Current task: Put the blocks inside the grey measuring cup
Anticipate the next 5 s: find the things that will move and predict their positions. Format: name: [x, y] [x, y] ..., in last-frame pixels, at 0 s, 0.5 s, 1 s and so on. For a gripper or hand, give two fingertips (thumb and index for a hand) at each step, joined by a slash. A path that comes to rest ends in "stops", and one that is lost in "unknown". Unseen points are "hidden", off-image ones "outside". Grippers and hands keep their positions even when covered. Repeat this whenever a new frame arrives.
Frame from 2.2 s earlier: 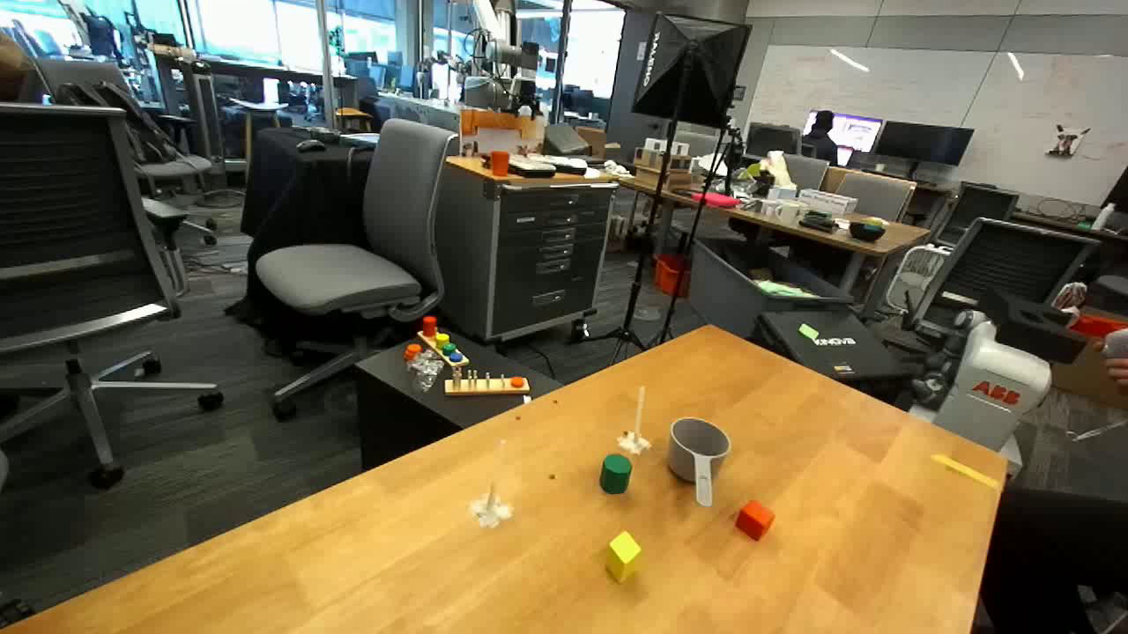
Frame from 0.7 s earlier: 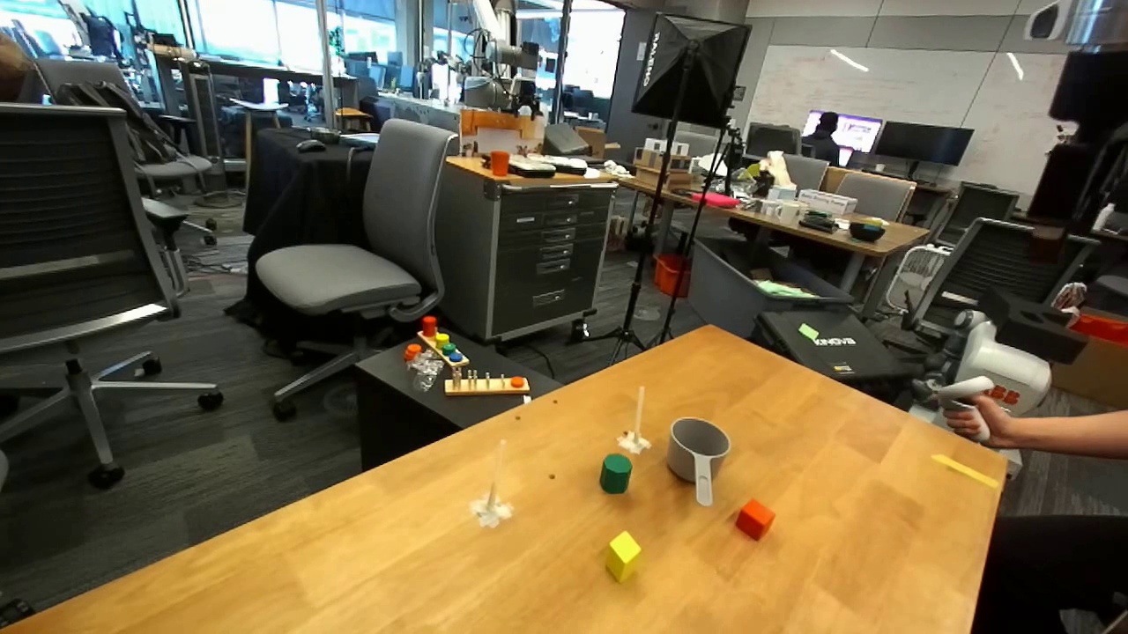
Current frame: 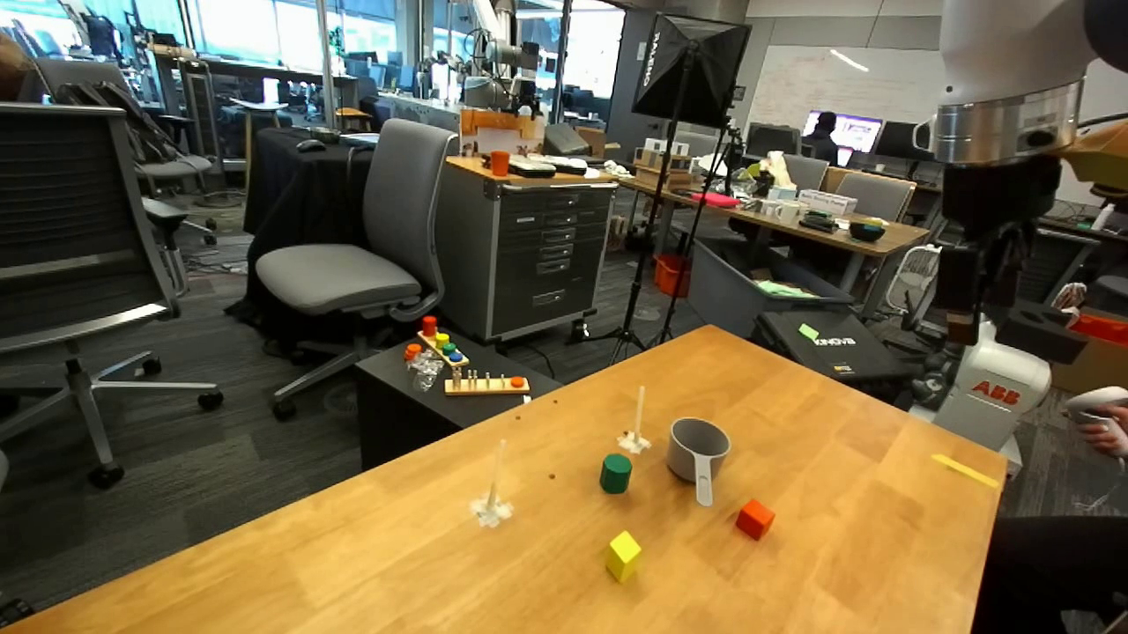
white VR controller: [1102, 412] [1027, 422] [994, 439] [971, 400] [1064, 403] [1099, 430] [1074, 454] [1029, 462] [1029, 479] [1037, 499] [1064, 451]
human hand: [1105, 409]/[1080, 426] [1025, 417]/[1003, 434] [989, 435]/[980, 449] [974, 396]/[948, 414] [1071, 399]/[1040, 418] [1107, 429]/[1080, 446] [1081, 452]/[1052, 471] [1036, 457]/[1013, 478] [1036, 476]/[1010, 495] [1046, 497]/[1016, 515] [1075, 449]/[1046, 467]
gripper: [998, 305]/[963, 341] [988, 311]/[955, 348] [929, 374]/[909, 416] [865, 367]/[851, 414] [807, 311]/[788, 355] [806, 318]/[788, 363] [783, 350]/[769, 396] [728, 410]/[718, 468] [699, 402]/[686, 456] [674, 436]/[662, 497] [660, 467]/[653, 540]

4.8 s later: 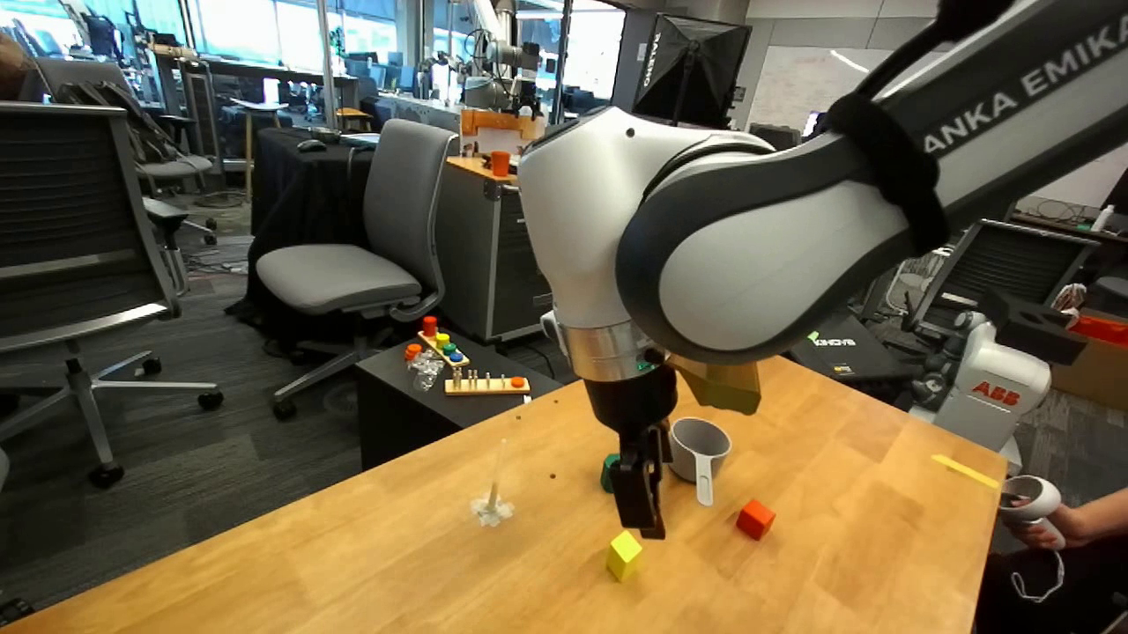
yellow block: [624, 557] [624, 557] [624, 557] [624, 557] [624, 557] [624, 557] [624, 557] [623, 557] [622, 557] [619, 542] [616, 474]
white VR controller: [1031, 505] [1105, 381] [1056, 421] [1062, 423] [1064, 426] [1068, 423] [1081, 423] [1087, 420] [1089, 419] [1086, 378] [1086, 366]
human hand: [1042, 504]/[1010, 519] [1116, 379]/[1091, 400] [1064, 419]/[1031, 437] [1069, 420]/[1033, 438] [1071, 422]/[1035, 441] [1070, 419]/[1044, 439] [1074, 418]/[1056, 438] [1078, 415]/[1061, 436] [1080, 414]/[1064, 435] [1079, 374]/[1056, 392] [1079, 362]/[1056, 380]
gripper: [663, 460]/[654, 530] [660, 464]/[654, 535] [650, 485]/[643, 555] [645, 514]/[636, 581] [624, 513]/[613, 580] [620, 520]/[606, 585] [629, 539]/[592, 594] [631, 544]/[588, 583] [627, 556]/[609, 570] [624, 543]/[607, 556] [614, 476]/[596, 487]

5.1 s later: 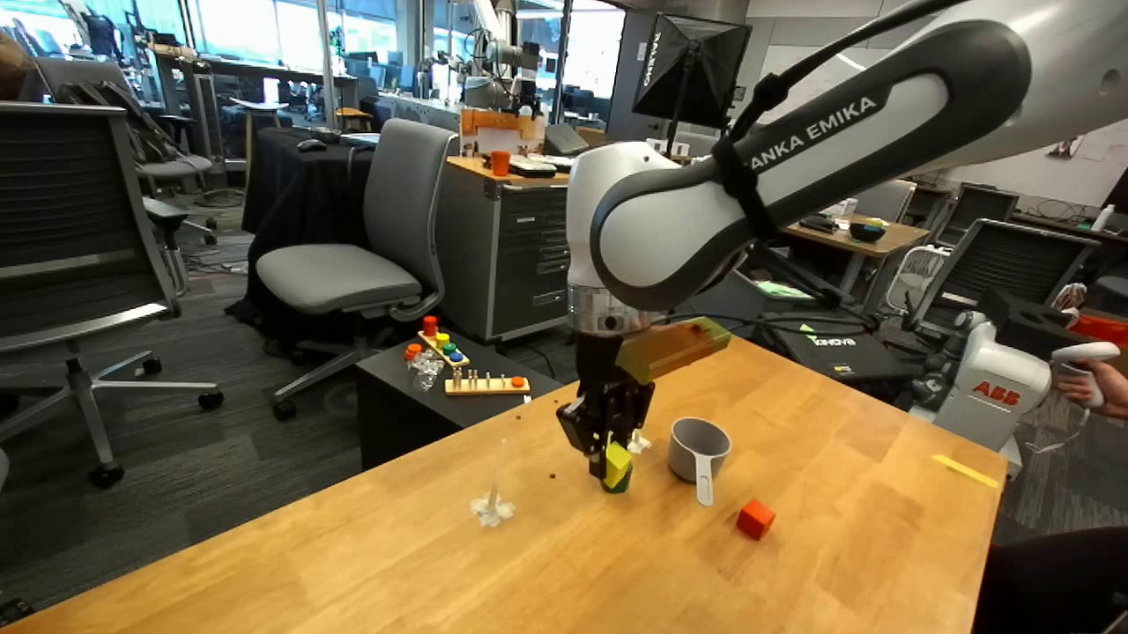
yellow block: [615, 465] [646, 440] [670, 430] [683, 443] [692, 451] stops
white VR controller: [1086, 365] [1097, 371] [1103, 375] [1103, 376] [1090, 380] [1057, 389] [1023, 398] [1009, 401] [1008, 400] [1018, 393] [1064, 368]
human hand: [1079, 361]/[1056, 379] [1092, 369]/[1069, 385] [1100, 374]/[1077, 390] [1100, 375]/[1076, 390] [1088, 378]/[1062, 395] [1057, 387]/[1029, 403] [1027, 395]/[997, 412] [1015, 397]/[984, 415] [1013, 396]/[984, 414] [1023, 391]/[995, 407] [1063, 365]/[1036, 381]
gripper: [617, 467]/[600, 477] [652, 429]/[635, 437] [683, 431]/[667, 438] [713, 434]/[696, 442] [718, 421]/[681, 444] [674, 435]/[640, 474] [651, 436]/[629, 482] [636, 444]/[615, 490] [625, 450]/[607, 489] [621, 454]/[611, 475] [620, 444]/[609, 464]

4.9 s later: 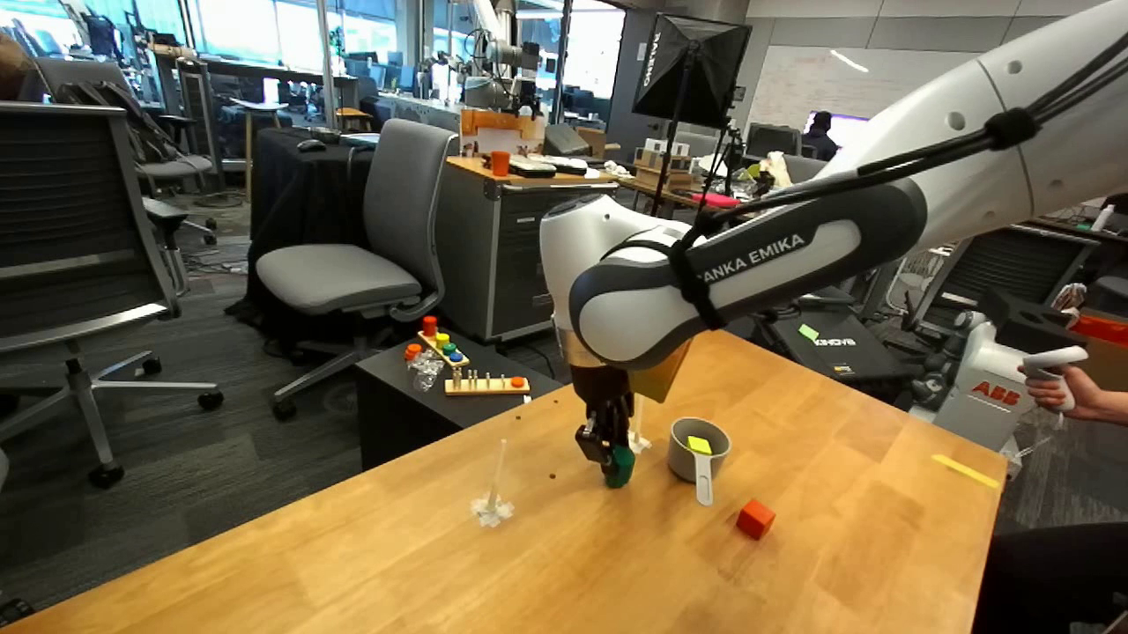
green cylinder block: [619, 467] [620, 429] [668, 412] [713, 412] [726, 423] [698, 441] [696, 451] stops
white VR controller: [1054, 370] [1089, 363] [1114, 365] [1113, 369] [1105, 379] [1104, 379] [1114, 387] hidden hidden [1114, 419] [1113, 420]
human hand: [1054, 366]/[1026, 382] [1088, 361]/[1064, 377] [1119, 365]/[1103, 380] [1118, 369]/[1101, 386] [1109, 377]/[1084, 393] [1106, 378]/[1082, 394] [1121, 391]/[1103, 410] outside outside [1121, 423]/[1103, 437] [1121, 423]/[1103, 438]
gripper: [622, 451]/[612, 472] [622, 416]/[611, 435] [674, 402]/[662, 419] [726, 400]/[714, 417] [731, 411]/[720, 428] [729, 414]/[712, 440] [732, 406]/[709, 443] [747, 465]/[730, 512] [761, 496]/[748, 551] [774, 488]/[760, 540] [762, 482]/[746, 532]

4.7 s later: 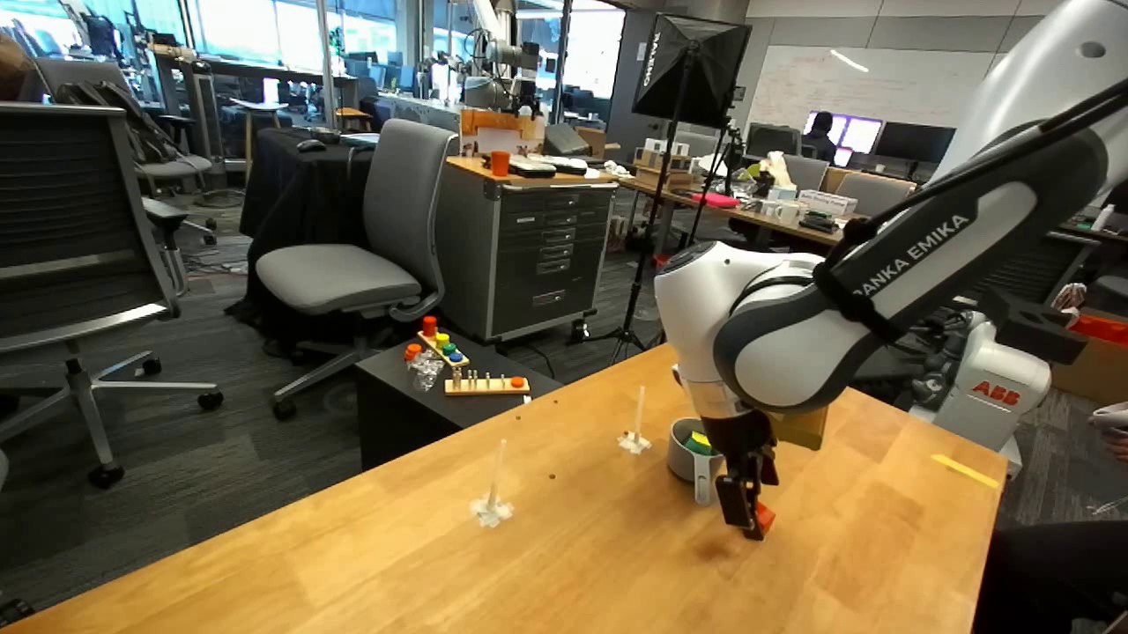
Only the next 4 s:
red cube block: [754, 519] [755, 516] [756, 512] [755, 507] [733, 475] [711, 442] [698, 426] stops
white VR controller: [1114, 419] [1113, 420] [1113, 422] [1111, 421] [1102, 403] [1092, 385] [1071, 380] [1062, 377] [1075, 371]
human hand: [1121, 423]/[1103, 437] [1121, 424]/[1103, 439] [1121, 425]/[1102, 440] [1120, 425]/[1101, 441] [1106, 404]/[1084, 420] [1092, 384]/[1068, 400] [1071, 377]/[1046, 393] [1063, 374]/[1038, 390] [1074, 367]/[1048, 384]
gripper: [770, 485]/[756, 536] [762, 484]/[746, 534] [771, 497]/[757, 539] [772, 504]/[764, 524] [754, 481]/[745, 499] [719, 440]/[709, 457] [708, 430]/[698, 446] [704, 421]/[693, 437] [704, 408]/[680, 440]

